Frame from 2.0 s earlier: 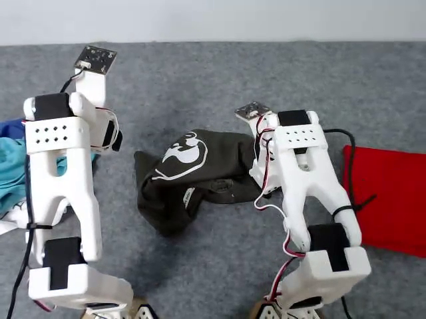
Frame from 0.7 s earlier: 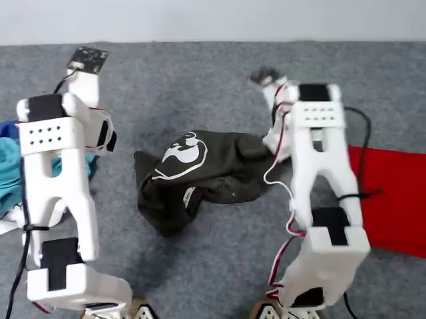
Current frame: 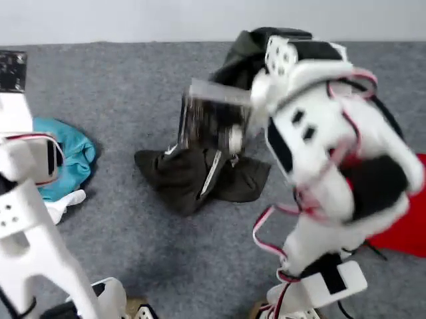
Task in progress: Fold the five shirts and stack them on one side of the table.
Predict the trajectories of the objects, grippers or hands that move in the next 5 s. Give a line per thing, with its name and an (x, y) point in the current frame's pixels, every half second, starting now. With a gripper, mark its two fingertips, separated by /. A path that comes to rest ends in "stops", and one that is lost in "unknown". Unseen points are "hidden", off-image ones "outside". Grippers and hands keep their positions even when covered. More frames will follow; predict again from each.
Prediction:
dark olive T-shirt: (223, 136) (256, 113) (241, 110) (231, 150) (230, 177) (237, 183) (234, 187) stops
left gripper: (44, 148)/(28, 150) (51, 172)/(36, 173) (65, 195)/(51, 196) (67, 197)/(53, 197) (89, 200)/(74, 196) (152, 201)/(138, 191) (204, 200)/(193, 186) (219, 204)/(209, 187) (234, 209)/(224, 188) (232, 207)/(224, 189) (226, 202)/(219, 190)
right gripper: (259, 35)/(264, 31) outside outside outside (310, 78)/(315, 73) (326, 127)/(330, 121) (325, 145)/(329, 139) stops

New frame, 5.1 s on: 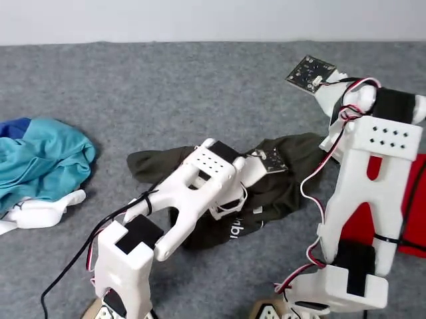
dark olive T-shirt: (231, 185) (231, 186) (231, 186) (224, 172) (215, 153) (215, 133) (214, 155) (217, 180) (232, 182) (230, 157) (228, 128)
left gripper: (224, 201)/(218, 190) (219, 196)/(213, 184) (215, 194)/(211, 187) (173, 168)/(169, 163) (121, 137)/(117, 132) (61, 108)/(57, 102) (21, 106)/(18, 97) (11, 120)/(9, 109) (52, 115)/(50, 107) (83, 83)/(80, 76) (111, 47)/(107, 41)
right gripper: (325, 146)/(329, 140) (325, 146)/(329, 140) (325, 146)/(329, 140) (333, 137)/(338, 131) (343, 126)/(348, 120) (404, 78)/(409, 72) outside outside outside outside (356, 16)/(362, 11)

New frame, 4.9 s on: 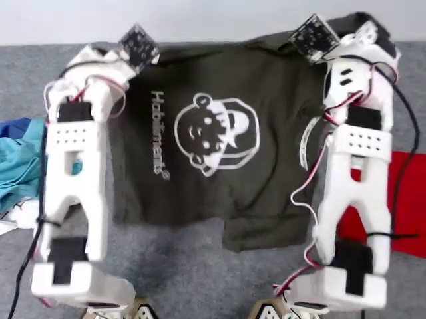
dark olive T-shirt: (228, 137) (226, 118) (222, 107) (218, 110) (219, 137) (220, 149) stops
left gripper: (109, 57)/(104, 51) (110, 37)/(106, 30) (106, 30)/(101, 23) (108, 48)/(103, 41) (119, 98)/(114, 92) (123, 135)/(118, 130) (125, 152)/(115, 145) (137, 152)/(124, 143) (157, 146)/(144, 137) (218, 168)/(208, 157) (275, 190)/(268, 177)
right gripper: (362, 23)/(368, 19) (345, 9)/(351, 4) (339, 5)/(345, 1) outside (305, 73)/(310, 67) (309, 120)/(313, 114) (309, 150)/(318, 141) (323, 154)/(335, 144) (346, 147)/(358, 139) outside outside

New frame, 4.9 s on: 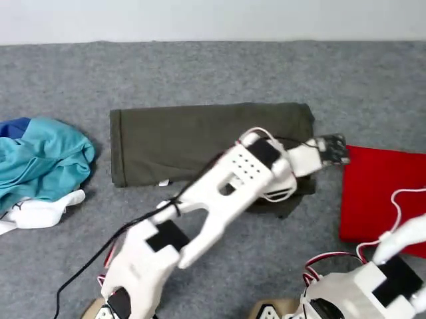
dark olive T-shirt: (220, 151) (219, 151) (219, 152) (219, 152) (219, 152) (219, 152) (219, 152) (219, 152) (219, 152) (217, 150) (212, 146)
left gripper: (275, 191)/(268, 177) (276, 186)/(269, 173) (277, 180)/(270, 169) (258, 161)/(251, 152) (243, 152)/(235, 144) (240, 154)/(232, 145) (226, 162)/(219, 155) (264, 177)/(257, 167) (280, 209)/(274, 192) (277, 207)/(271, 191) (275, 180)/(271, 171)

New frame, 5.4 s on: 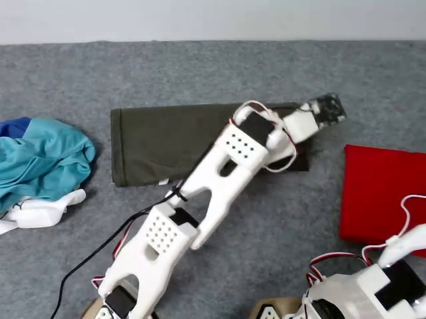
dark olive T-shirt: (209, 143) (207, 141) (207, 141) (207, 141) (207, 141) (207, 141) (207, 141) (207, 141) (206, 141) (204, 141) (198, 140)
left gripper: (274, 159)/(270, 154) (250, 140)/(246, 135) (235, 143)/(224, 132) (253, 144)/(244, 134) (230, 158)/(222, 150) (210, 143)/(200, 136) (163, 132)/(147, 127) (132, 141)/(113, 137) (126, 144)/(114, 142) (120, 144)/(114, 144) (116, 136)/(110, 135)

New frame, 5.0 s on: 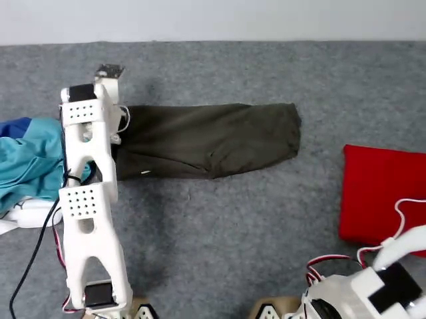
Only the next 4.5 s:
dark olive T-shirt: (198, 140) (226, 139) (243, 137) (248, 136) stops
left gripper: (116, 136)/(110, 135) (197, 122)/(191, 119) (240, 120)/(234, 116) (253, 118)/(244, 112) (255, 118)/(241, 108) (251, 117)/(236, 107) (245, 116)/(230, 106) (233, 125)/(219, 116) (257, 164)/(248, 153) (256, 156)/(247, 146)

